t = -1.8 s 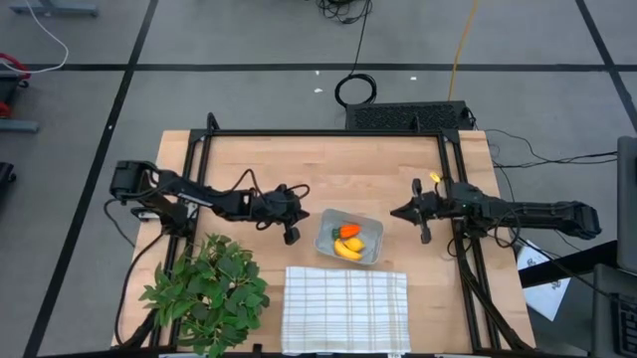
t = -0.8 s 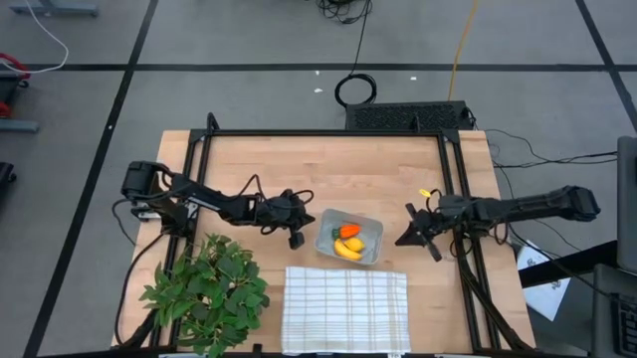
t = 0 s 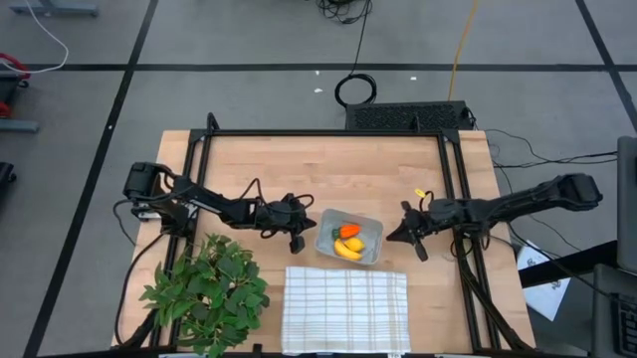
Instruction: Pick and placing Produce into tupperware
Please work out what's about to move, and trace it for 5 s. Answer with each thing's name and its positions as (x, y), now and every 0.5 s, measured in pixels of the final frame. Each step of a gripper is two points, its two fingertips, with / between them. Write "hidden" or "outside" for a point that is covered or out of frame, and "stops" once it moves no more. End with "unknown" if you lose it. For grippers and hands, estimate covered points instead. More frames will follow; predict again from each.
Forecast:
robot's left gripper: (317, 225)/(317, 225) (318, 230)/(318, 230) (317, 235)/(317, 235) (317, 236)/(317, 236) (317, 234)/(317, 234) (316, 236)/(316, 236) (313, 236)/(313, 236) (307, 229)/(307, 229) (303, 218)/(303, 218) (295, 204)/(295, 204) (280, 184)/(280, 184)
robot's right gripper: (387, 239)/(387, 239) (382, 234)/(382, 234) (379, 229)/(379, 229) (379, 228)/(379, 228) (379, 228)/(379, 228) (379, 228)/(379, 228) (380, 229)/(380, 229) (382, 225)/(382, 225) (382, 217)/(382, 217) (384, 206)/(384, 206) (389, 202)/(389, 202)

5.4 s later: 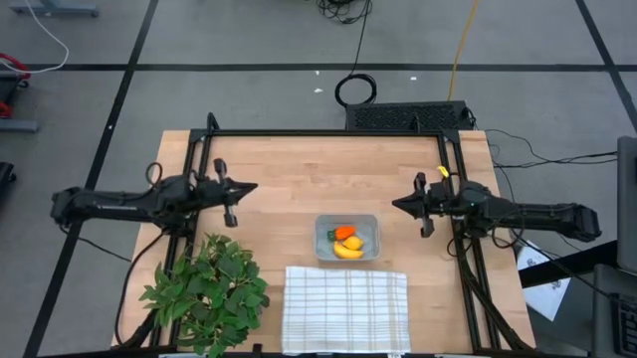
robot's left gripper: (259, 186)/(259, 186) (257, 206)/(257, 206) (248, 201)/(248, 201) stops

